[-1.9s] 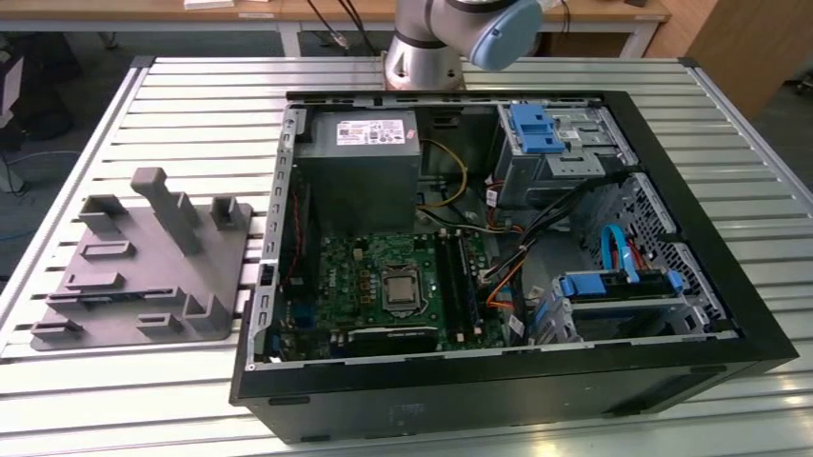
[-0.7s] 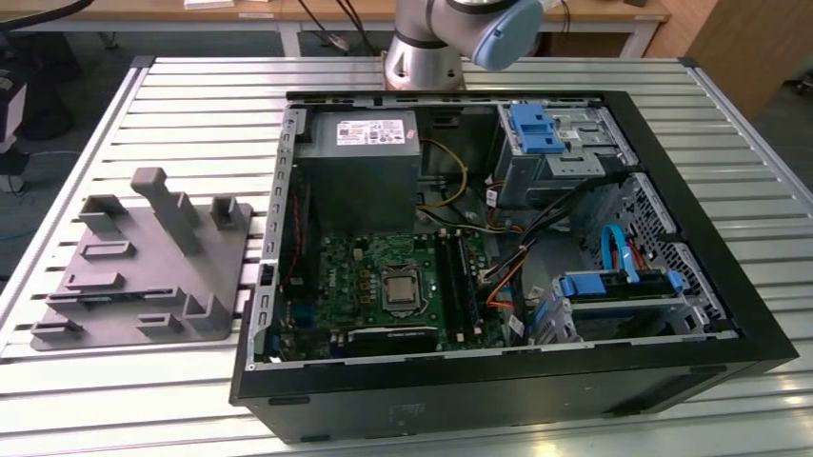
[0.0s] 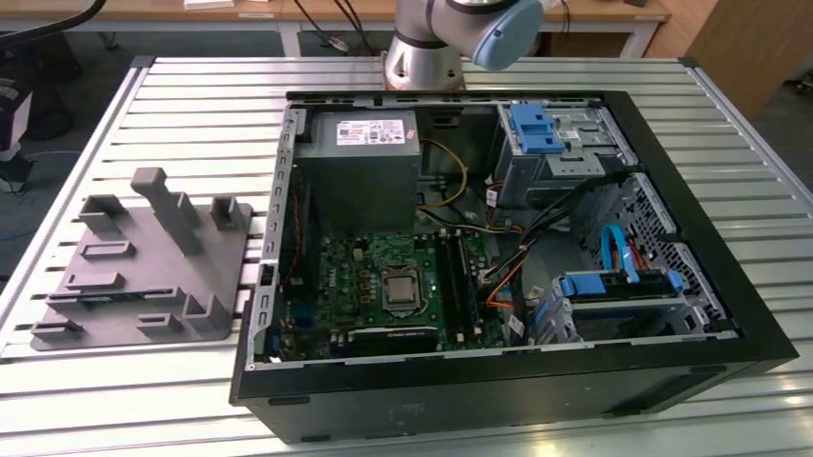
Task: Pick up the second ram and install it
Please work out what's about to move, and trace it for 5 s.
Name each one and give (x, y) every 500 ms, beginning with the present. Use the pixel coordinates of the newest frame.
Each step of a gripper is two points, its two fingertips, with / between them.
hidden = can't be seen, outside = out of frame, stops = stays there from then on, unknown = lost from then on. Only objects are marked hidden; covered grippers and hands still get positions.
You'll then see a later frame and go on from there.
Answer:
gripper: (26, 191)/(26, 191) (29, 195)/(29, 195) (32, 200)/(32, 200) (35, 204)/(35, 204) (40, 209)/(39, 209) (45, 215)/(45, 215) (49, 220)/(49, 220) (52, 224)/(52, 224) (55, 226)/(55, 226) stops

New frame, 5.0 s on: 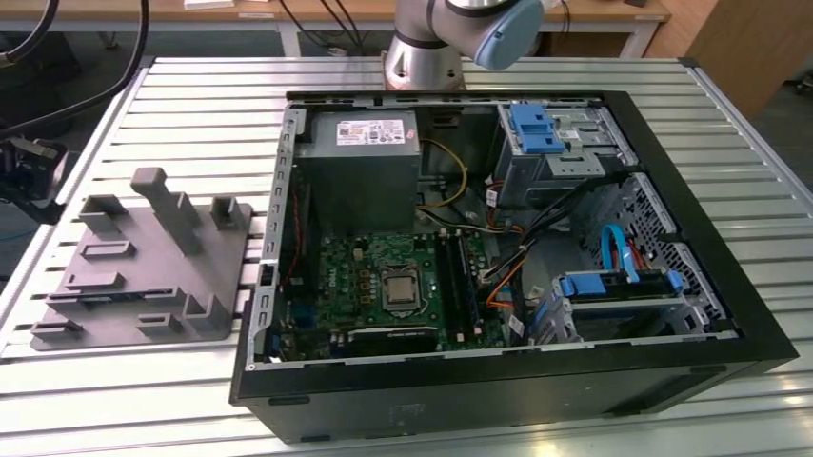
gripper: (59, 231)/(59, 231) (61, 233)/(61, 233) (63, 235)/(62, 235) (64, 236)/(64, 236) (64, 236)/(64, 236) (65, 239)/(65, 239) (68, 248)/(67, 248) (83, 252)/(83, 252) (92, 260)/(92, 260) (94, 269)/(94, 269) (98, 275)/(97, 275)

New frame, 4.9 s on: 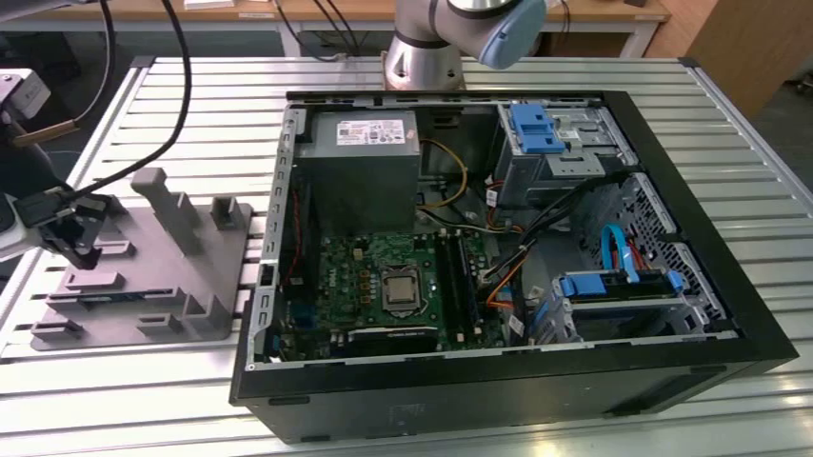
gripper: (97, 274)/(97, 274) (101, 279)/(101, 279) (106, 283)/(105, 283) (110, 288)/(110, 288) (114, 292)/(114, 292) stops

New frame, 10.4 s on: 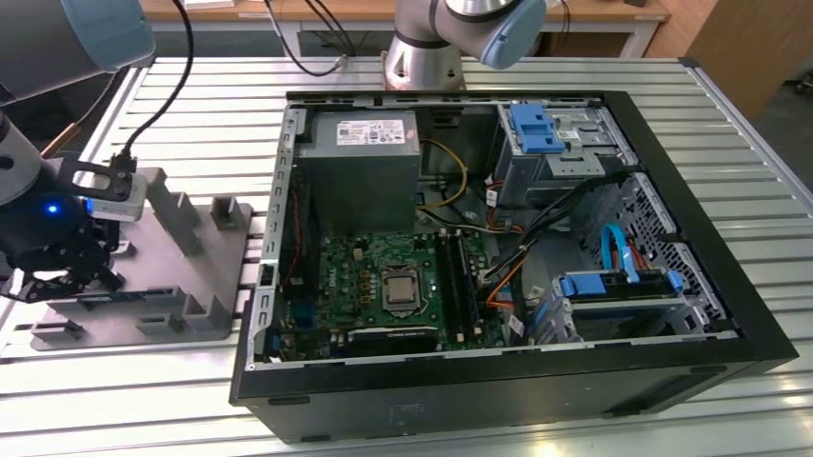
gripper: (118, 297)/(118, 297) (118, 297)/(118, 298) (118, 298)/(118, 298) (118, 298)/(118, 298) (118, 298)/(118, 299) (118, 298)/(118, 299) (119, 295)/(117, 302) (120, 292)/(116, 307) (119, 301)/(114, 317) stops

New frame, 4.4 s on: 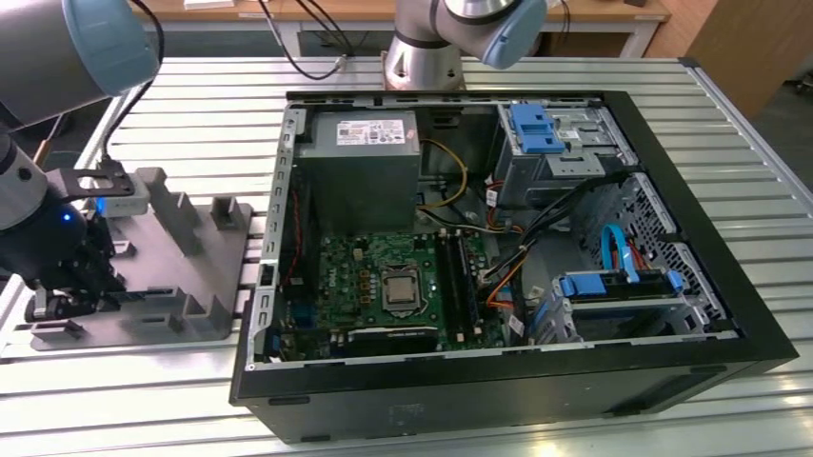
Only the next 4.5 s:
RAM stick: (113, 297) (113, 297) (113, 298) (112, 300) (112, 300) (112, 300) (111, 299) (105, 293) (96, 286) (89, 279)
gripper: (123, 304)/(118, 320) (125, 304)/(120, 320) (125, 304)/(120, 319) (123, 310)/(122, 313) (123, 310)/(122, 313) (123, 310)/(122, 313) (123, 310)/(122, 313) (117, 305)/(116, 308) (107, 297)/(107, 300) (101, 292)/(100, 295)

